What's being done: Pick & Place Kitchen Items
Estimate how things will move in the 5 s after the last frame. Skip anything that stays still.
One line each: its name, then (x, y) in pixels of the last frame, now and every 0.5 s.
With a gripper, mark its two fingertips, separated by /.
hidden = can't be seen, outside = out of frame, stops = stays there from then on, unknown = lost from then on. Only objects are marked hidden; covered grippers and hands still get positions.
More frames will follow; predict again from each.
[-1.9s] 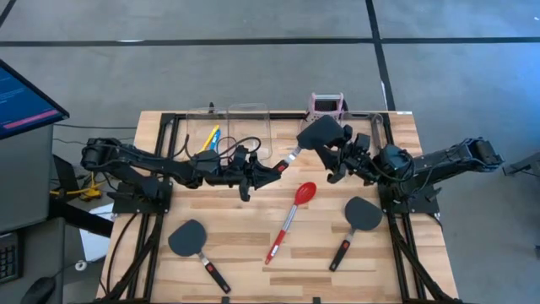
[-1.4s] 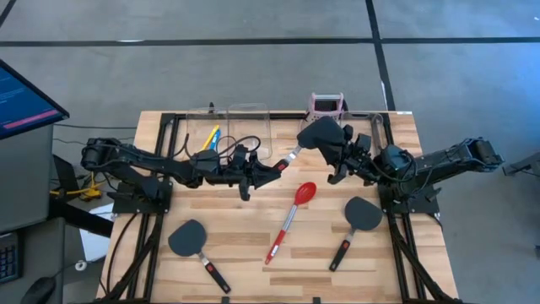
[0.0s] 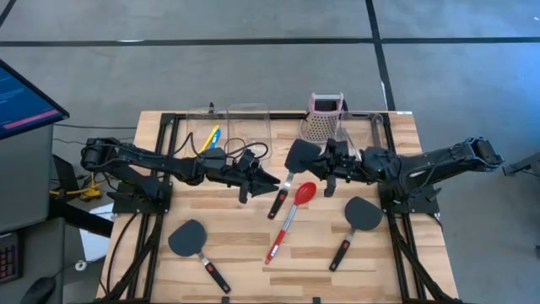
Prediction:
narrow dark gray spatula: (292, 174) (292, 172) (292, 171) (292, 170) (292, 170) (289, 168) (282, 161) (267, 136) (251, 113) (249, 118) (247, 124)
robot's left gripper: (280, 182)/(279, 188) (281, 176)/(281, 181) (295, 178)/(296, 183) (296, 178)/(296, 182) (296, 180)/(296, 180) (296, 181)/(296, 181) (295, 179)/(295, 179) (275, 145)/(275, 145) (258, 118)/(258, 118) (253, 122)/(253, 122) (249, 127)/(249, 127)
robot's right gripper: (299, 161)/(299, 161) (298, 157)/(298, 157) (298, 157)/(298, 157) (298, 157)/(298, 157) (298, 157)/(298, 157) (298, 158)/(298, 154) (312, 153)/(312, 143) (350, 153)/(343, 141) (342, 163)/(337, 152) (335, 169)/(331, 159) (331, 169)/(330, 161)

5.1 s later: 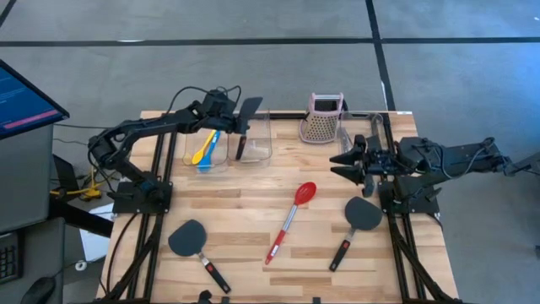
narrow dark gray spatula: (246, 125) (244, 127) (258, 125) (265, 128) stops
robot's left gripper: (249, 128)/(249, 128) (245, 129)/(245, 129) (242, 126)/(246, 127) (246, 120)/(250, 121) (241, 120)/(241, 120) (236, 157)/(236, 157) (242, 182)/(242, 182) (245, 198)/(245, 198) stops
robot's right gripper: (330, 168)/(330, 160) (330, 164)/(329, 156) (330, 164)/(329, 157) (330, 164)/(329, 157) (330, 164)/(329, 157) (329, 165)/(329, 158) (325, 168)/(325, 161) (311, 168)/(312, 161) (318, 178)/(319, 174) (367, 190)/(369, 187) (371, 190)/(373, 187)

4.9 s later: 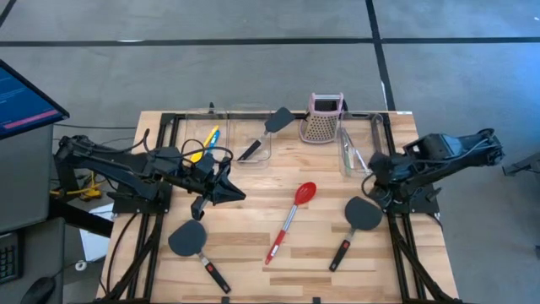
wide dark gray spatula: (355, 228) (355, 228) (355, 228) (355, 228) (354, 229) (350, 232) (345, 229) (339, 220) (335, 213) (331, 202) (328, 197)
robot's left gripper: (245, 197)/(245, 197) (245, 197)/(245, 197) (245, 197)/(245, 197) (245, 197)/(245, 197) (245, 197)/(245, 197) (245, 197)/(245, 197) (245, 197)/(245, 197) (262, 182)/(262, 182) (295, 190)/(295, 190) (302, 187)/(302, 188) (320, 203)/(321, 206)
robot's right gripper: (373, 191)/(375, 188) (373, 204)/(375, 201) (368, 204)/(371, 200) (360, 202)/(369, 195) (356, 210)/(364, 203) (357, 212)/(359, 209) (347, 206)/(347, 206) (339, 196)/(339, 196) (335, 190)/(335, 190) (328, 176)/(328, 176) (327, 175)/(327, 175)

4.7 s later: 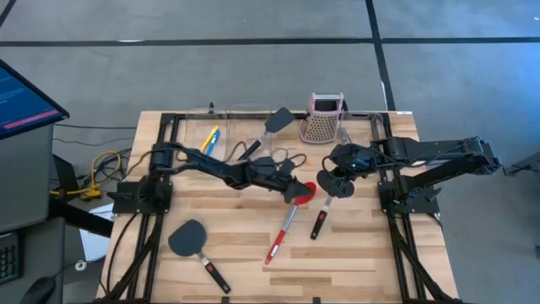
wide dark gray spatula: (329, 198) (327, 197) (326, 196) (324, 195) (324, 198) (324, 201) (321, 201) (317, 202) (307, 191) (295, 169) (284, 145)
robot's left gripper: (312, 192)/(312, 193) (318, 200)/(320, 204) (317, 200)/(320, 204) (325, 208)/(327, 212) (325, 209)/(326, 211) (325, 214)/(325, 214) (325, 215)/(325, 215) (325, 213)/(325, 213) (314, 192)/(314, 192) (304, 169)/(304, 169) (294, 143)/(294, 143)
robot's right gripper: (328, 175)/(328, 175) (325, 175)/(326, 175) (322, 174)/(322, 174) (322, 174)/(322, 174) (321, 173)/(321, 173) (319, 175)/(320, 173) (327, 172)/(330, 164) (351, 167)/(352, 162) (352, 161)/(353, 160) (337, 183)/(337, 183) (334, 192)/(334, 191)

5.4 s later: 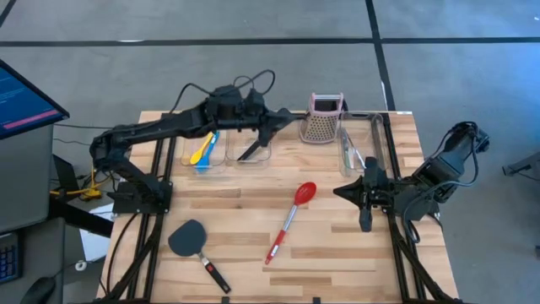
wide dark gray spatula: (275, 124) (264, 116) (253, 118) (249, 118) (253, 121) (247, 120) stops
robot's left gripper: (287, 118)/(287, 118) (266, 113)/(266, 113) (253, 115)/(253, 115) (250, 116)/(250, 116) (245, 113)/(249, 112) (243, 101)/(247, 100) (255, 112)/(257, 114) (278, 118)/(278, 118) (284, 120)/(284, 120) (287, 132)/(288, 133) (281, 126)/(286, 135)
robot's right gripper: (334, 191)/(334, 191) (334, 191)/(334, 191) (335, 190)/(335, 190) (334, 188)/(334, 188) (334, 188)/(334, 188) (334, 188)/(334, 188) (334, 188)/(334, 188) (336, 189)/(336, 189) (356, 181)/(356, 181) (364, 173)/(364, 173) (364, 173)/(364, 173)

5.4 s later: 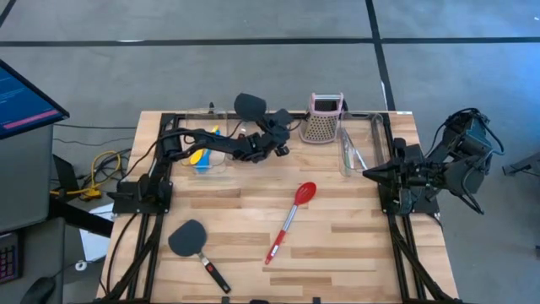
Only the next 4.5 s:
robot's left gripper: (276, 122)/(282, 130) (280, 123)/(281, 124) (281, 116)/(281, 116) (282, 113)/(283, 113) (283, 116)/(287, 122) (282, 123)/(287, 132) (274, 117)/(281, 128) (276, 120)/(282, 126) (280, 122)/(280, 123) (273, 114)/(273, 114)

